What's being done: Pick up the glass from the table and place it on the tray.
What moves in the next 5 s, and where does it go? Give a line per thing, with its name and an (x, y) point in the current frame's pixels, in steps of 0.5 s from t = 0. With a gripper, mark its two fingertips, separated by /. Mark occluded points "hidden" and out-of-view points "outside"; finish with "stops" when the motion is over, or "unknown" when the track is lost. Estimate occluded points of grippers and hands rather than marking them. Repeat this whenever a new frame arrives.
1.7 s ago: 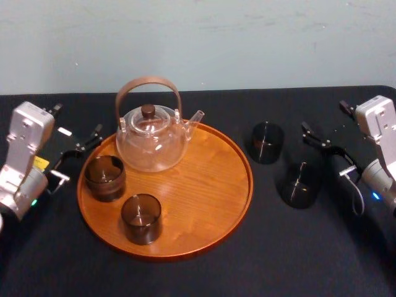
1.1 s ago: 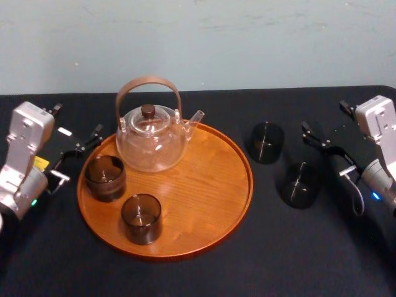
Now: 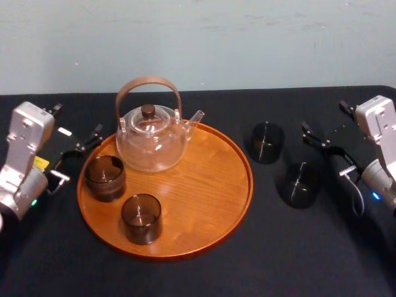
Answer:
robot's right gripper: (305, 120)/(340, 102) (304, 121)/(340, 102) (298, 135)/(333, 115) (289, 158)/(323, 137) (285, 170)/(317, 149) (286, 176)/(318, 155) (284, 182)/(315, 161) (286, 183)/(317, 163) (294, 179)/(326, 160) (298, 187)/(330, 168) (296, 192)/(327, 174)

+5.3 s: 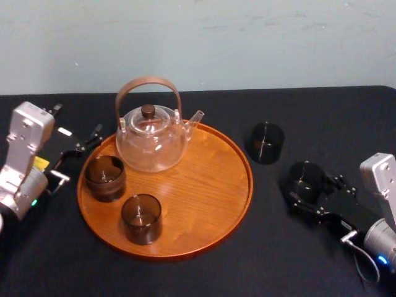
smoky glass cup: (305, 184) (304, 183) (301, 181) (298, 177) (296, 173) (274, 172) (247, 172) (224, 181) (207, 189) (194, 193) (189, 198)
robot's right gripper: (292, 191)/(323, 173) (285, 184)/(315, 167) (282, 182)/(312, 165) (284, 181)/(311, 165) (280, 176)/(307, 159) (257, 173)/(283, 153) (227, 177)/(252, 154) (205, 187)/(229, 163) (188, 196)/(211, 170) (175, 201)/(197, 174) (171, 206)/(192, 179)

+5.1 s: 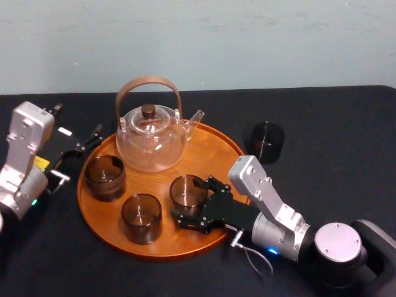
robot's right gripper: (171, 207)/(192, 180) (172, 211)/(193, 184) (172, 213)/(195, 184) (181, 205)/(206, 175) (208, 201)/(234, 171) (254, 184)/(283, 161) (287, 163)/(317, 145) (282, 154)/(312, 137) (265, 154)/(293, 135) (262, 149)/(289, 130) (260, 143)/(287, 125)

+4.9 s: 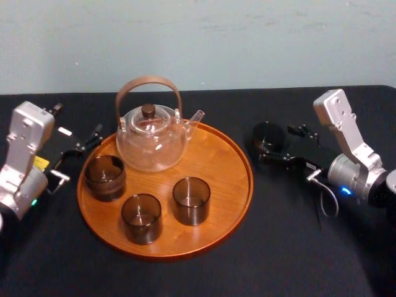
smoky glass cup: (267, 143) (267, 143) (267, 142) (268, 142) (264, 143) (258, 145) (252, 146) (241, 150) (229, 153) (222, 158) (220, 163)
robot's right gripper: (261, 144)/(288, 125) (257, 141)/(283, 123) (253, 141)/(279, 122) (255, 140)/(279, 123) (256, 140)/(280, 124) (256, 141)/(280, 122) (239, 148)/(263, 126) (227, 154)/(250, 131) (216, 155)/(239, 132) (208, 160)/(230, 136) (207, 164)/(228, 141)

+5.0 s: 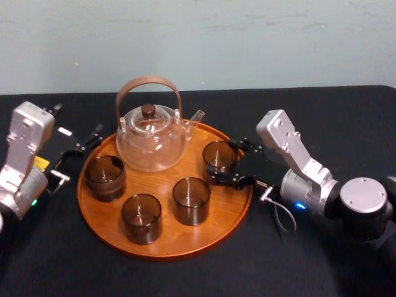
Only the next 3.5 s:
robot's right gripper: (207, 164)/(228, 141) (206, 165)/(230, 139) (208, 164)/(231, 138) (216, 149)/(242, 123) (235, 141)/(264, 115) (266, 146)/(299, 123) (272, 152)/(305, 131) (271, 151)/(304, 130)

